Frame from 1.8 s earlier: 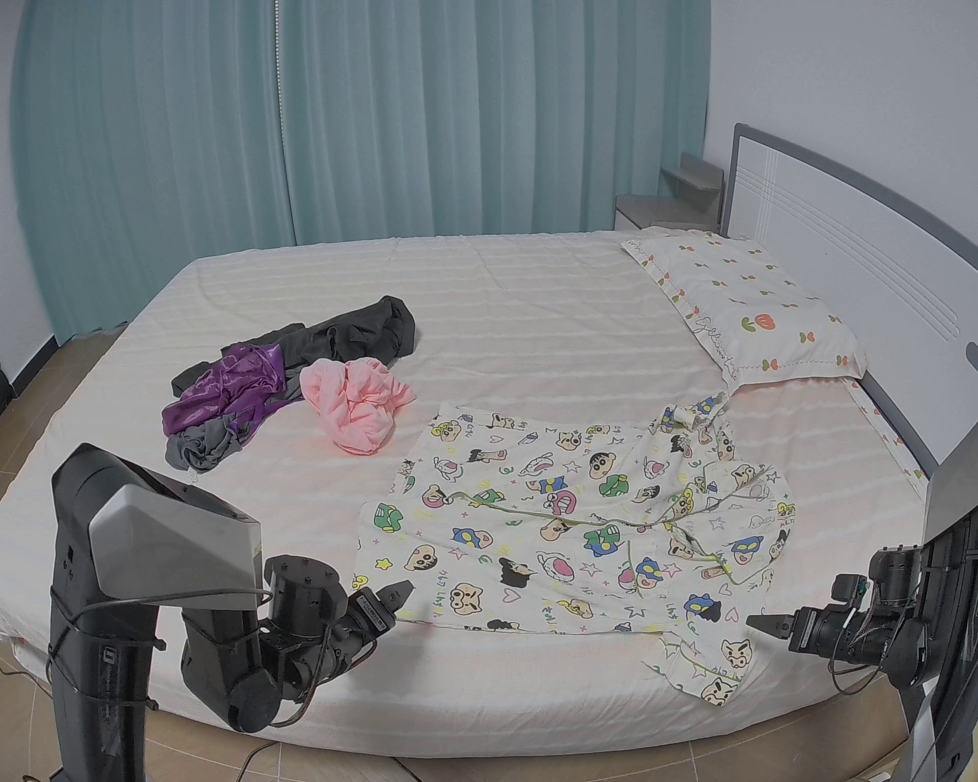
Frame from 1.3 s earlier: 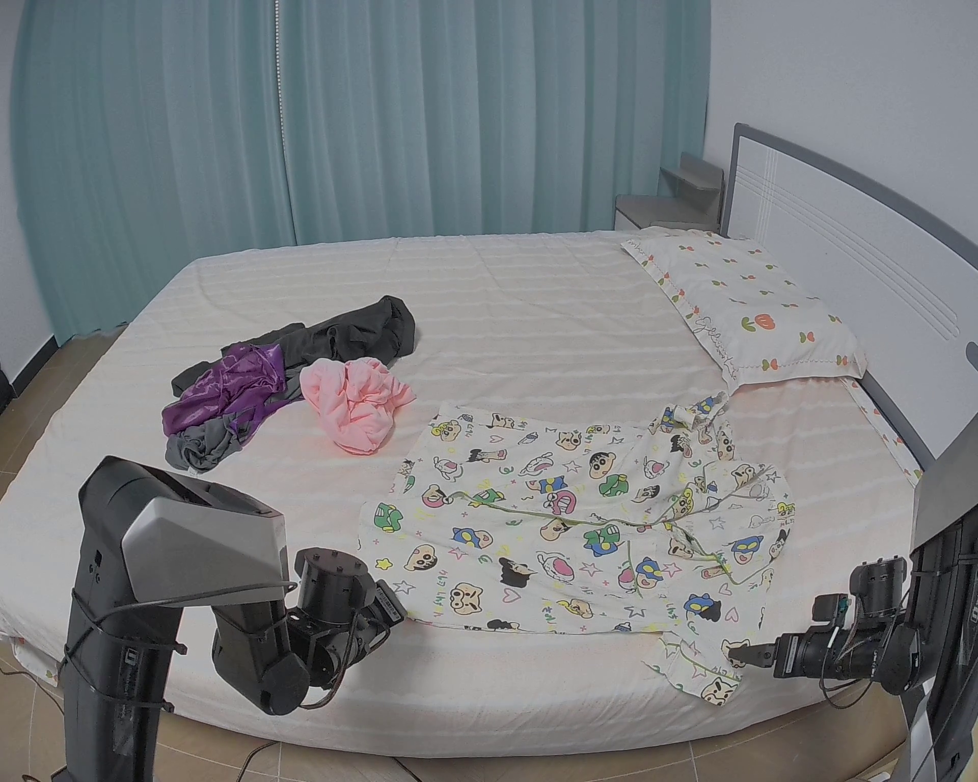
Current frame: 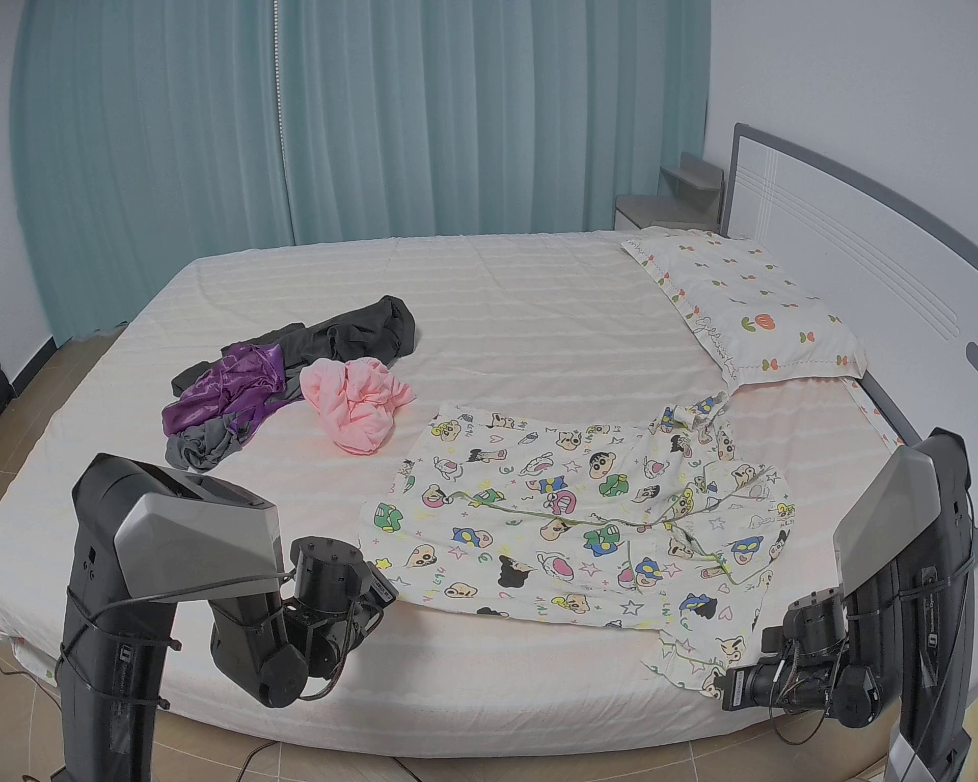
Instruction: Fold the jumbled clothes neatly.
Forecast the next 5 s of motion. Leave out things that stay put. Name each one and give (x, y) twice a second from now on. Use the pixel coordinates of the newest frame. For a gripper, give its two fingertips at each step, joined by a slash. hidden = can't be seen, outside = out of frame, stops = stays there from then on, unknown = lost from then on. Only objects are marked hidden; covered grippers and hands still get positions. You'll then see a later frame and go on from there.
white cartoon-print pajama shirt: (582, 528) (581, 535) (578, 544) (574, 559) (570, 573) (567, 581) (567, 577) (569, 569) (577, 551) (576, 542) (576, 538)
robot's left gripper: (368, 580)/(370, 579) (366, 597)/(369, 596) (361, 630)/(363, 629) (361, 665)/(364, 665) (356, 694)/(359, 694) (353, 706)/(356, 705) (349, 699)/(352, 698) (386, 643)/(389, 642) (381, 599)/(384, 597) (375, 560)/(377, 558) (384, 542)/(386, 540)
robot's right gripper: (722, 677)/(724, 677) (749, 684)/(751, 684) (771, 696)/(773, 695) (777, 711)/(779, 710) (783, 721)/(785, 720) (783, 723)/(786, 722) (785, 695)/(787, 694) (795, 639)/(796, 638) (800, 591)/(802, 591) (795, 559)/(796, 559) (784, 528)/(786, 529)

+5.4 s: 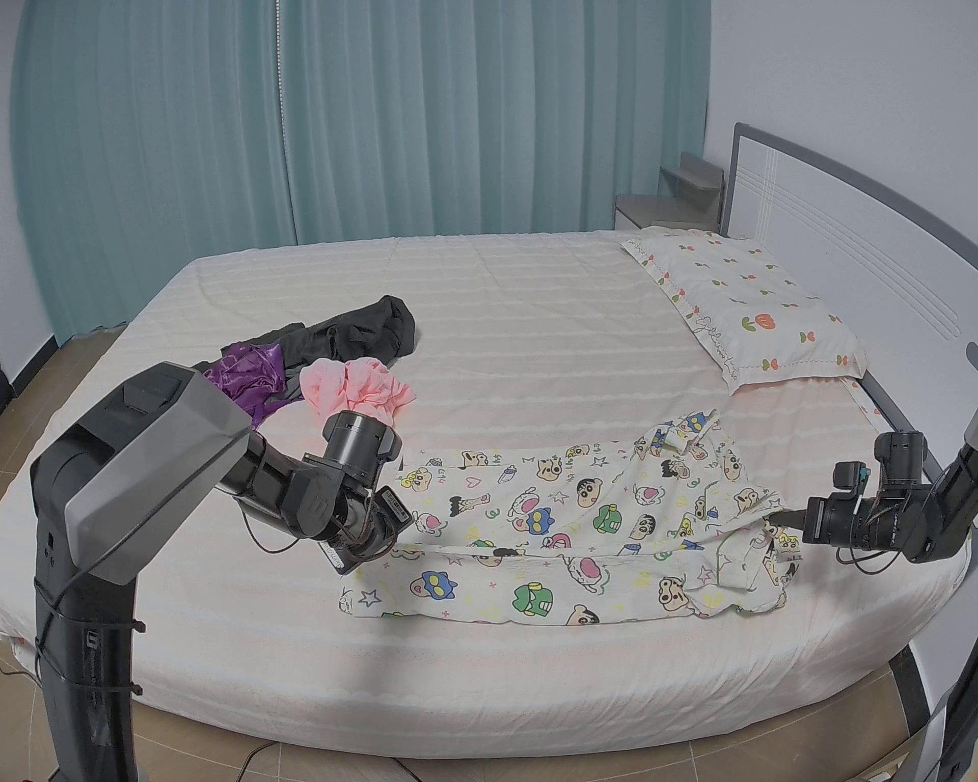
robot's left gripper: (384, 542)/(386, 540) (390, 542)/(392, 540) (391, 533)/(393, 531) (376, 549)/(413, 519) (353, 546)/(400, 496) (335, 594)/(375, 535) (332, 601)/(367, 539) (333, 604)/(369, 542) stops
robot's right gripper: (771, 517)/(773, 518) (755, 506)/(757, 507) (752, 523)/(754, 524) (751, 525)/(770, 533) (765, 491)/(791, 528) (741, 501)/(769, 544) (718, 540)/(764, 553) (735, 545)/(737, 545) (714, 568)/(716, 568) (686, 582)/(688, 582) (672, 588)/(727, 590)

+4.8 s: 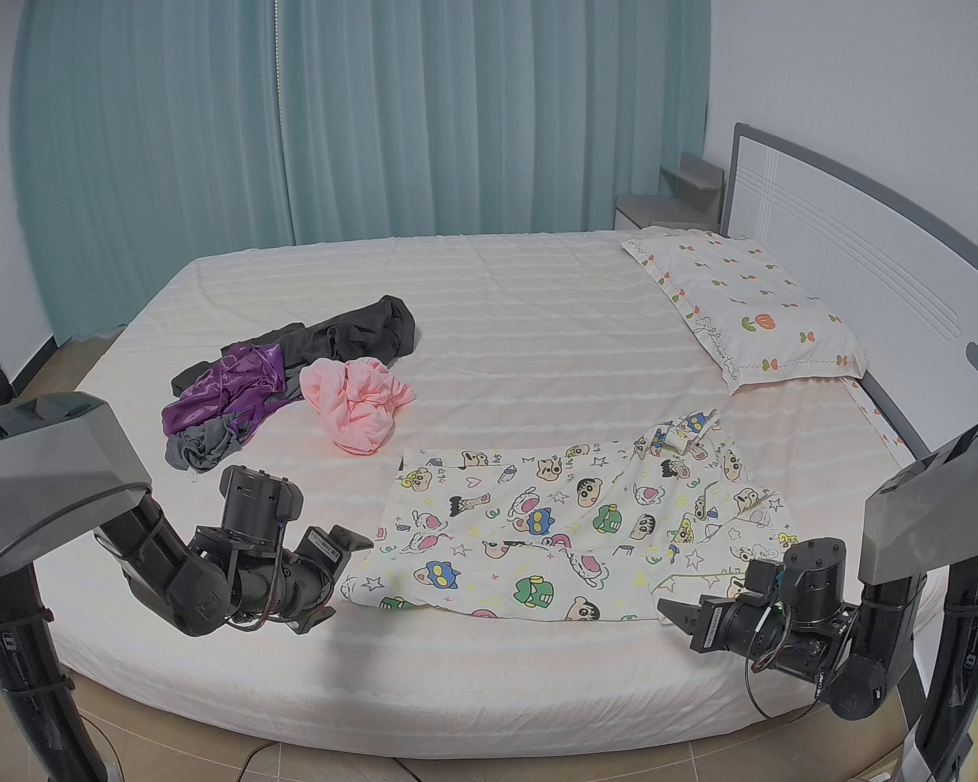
white cartoon-print pajama shirt: (578, 535) (578, 535) (578, 535) (579, 535) (579, 535) (579, 535) (579, 535) (579, 535) (578, 535) (578, 539) (578, 561)
robot's left gripper: (333, 609)/(369, 547) (333, 611)/(369, 550) (333, 613)/(369, 552) (333, 613)/(369, 552) (333, 613)/(369, 553) (333, 613)/(369, 553) (333, 613)/(369, 552) (338, 606)/(372, 544) (338, 605)/(370, 543) (337, 589)/(366, 525) (334, 592)/(364, 530)
robot's right gripper: (659, 601)/(706, 599) (710, 572)/(760, 582) (715, 580)/(764, 590) (741, 598)/(743, 598) (755, 605)/(758, 605) (751, 606)/(771, 607) (755, 553)/(805, 556) (685, 536)/(726, 560) (674, 551)/(714, 575) (711, 506)/(747, 536) (729, 487)/(765, 519)

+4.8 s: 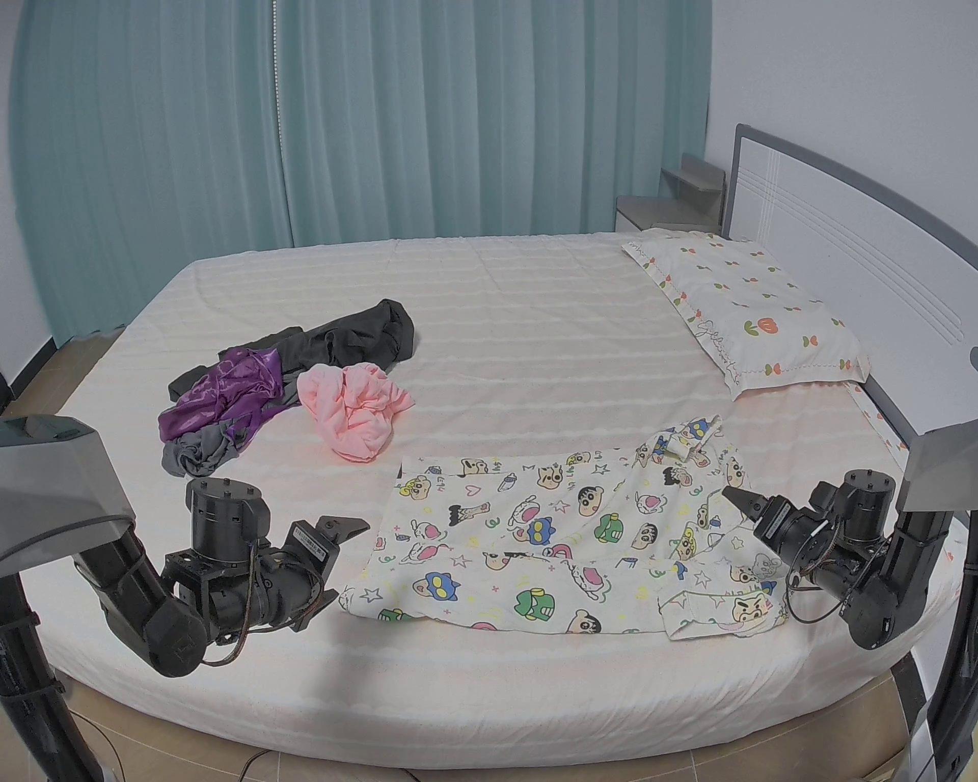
white cartoon-print pajama shirt: (578, 545) (579, 585) (559, 589) (546, 593) (545, 597) (544, 599) (544, 599) (544, 599) (542, 596) stops
robot's left gripper: (335, 591)/(365, 528) (339, 598)/(371, 536) (346, 606)/(379, 545) (347, 603)/(381, 542) (327, 528)/(376, 490) (341, 521)/(393, 506) (352, 526)/(403, 512) (361, 527)/(403, 516) (369, 503)/(371, 503) (354, 486)/(356, 486) (353, 482)/(355, 481)
robot's right gripper: (729, 489)/(764, 521) (729, 488)/(764, 520) (728, 490)/(764, 521) (728, 491)/(764, 522) (723, 498)/(760, 528) (720, 511)/(758, 540) (716, 516)/(754, 544) (715, 519)/(753, 548) (712, 526)/(752, 552) (713, 507)/(751, 534) (694, 466)/(733, 495)

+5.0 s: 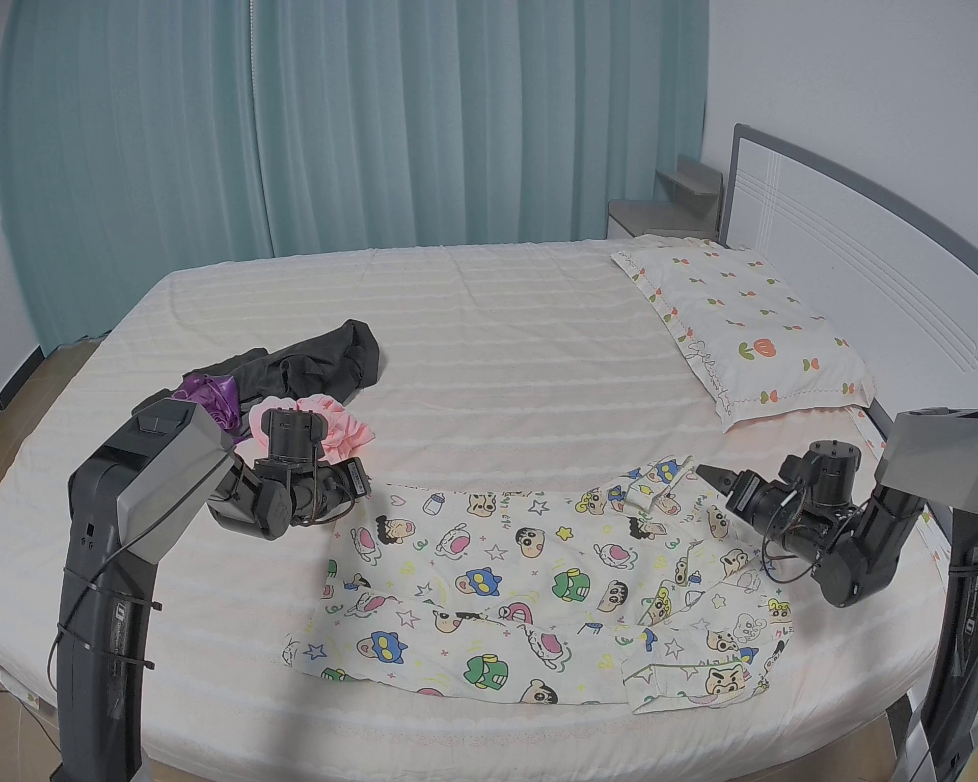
robot's right gripper: (694, 466)/(733, 495) (626, 468)/(664, 502) (599, 461)/(637, 494) (601, 373)/(638, 404) (619, 407)/(664, 428) (666, 435)/(705, 452) (649, 466)/(690, 475) (641, 472)/(682, 479) (648, 484)/(669, 488) (680, 479)/(681, 480) (693, 464)/(695, 465)

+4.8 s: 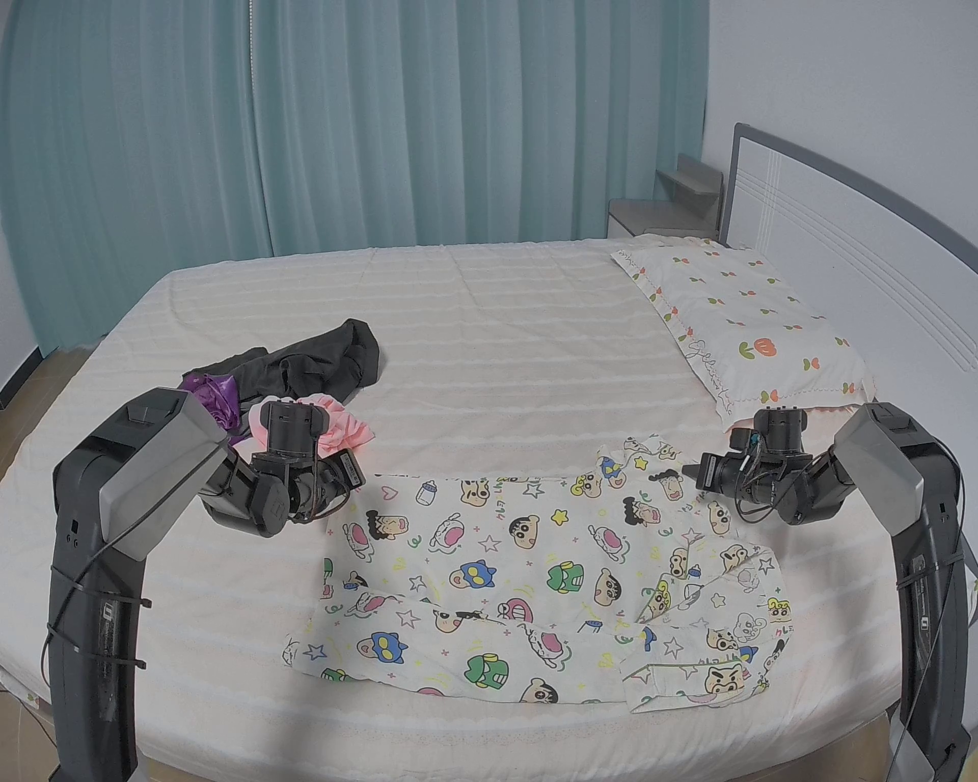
white cartoon-print pajama shirt: (538, 583) (538, 577) (538, 573) (538, 576) (538, 579) (540, 593) (541, 609) (542, 617) stops
robot's left gripper: (339, 475)/(341, 474) (341, 454)/(343, 453) (348, 445)/(350, 444) (346, 455)/(348, 454) (336, 458)/(339, 457) (327, 479)/(329, 478) (322, 513)/(325, 512) (320, 550)/(322, 549) (317, 565)/(330, 562) (282, 565)/(338, 536) (262, 546)/(293, 486)
robot's right gripper: (690, 467)/(691, 467) (696, 462)/(698, 462) (698, 459)/(700, 460) (707, 462)/(709, 462) (715, 480)/(717, 480) (724, 510)/(725, 510) (725, 559)/(727, 559) (724, 604)/(726, 604) (713, 629)/(733, 623) (737, 624)/(771, 617) (759, 537)/(785, 552)

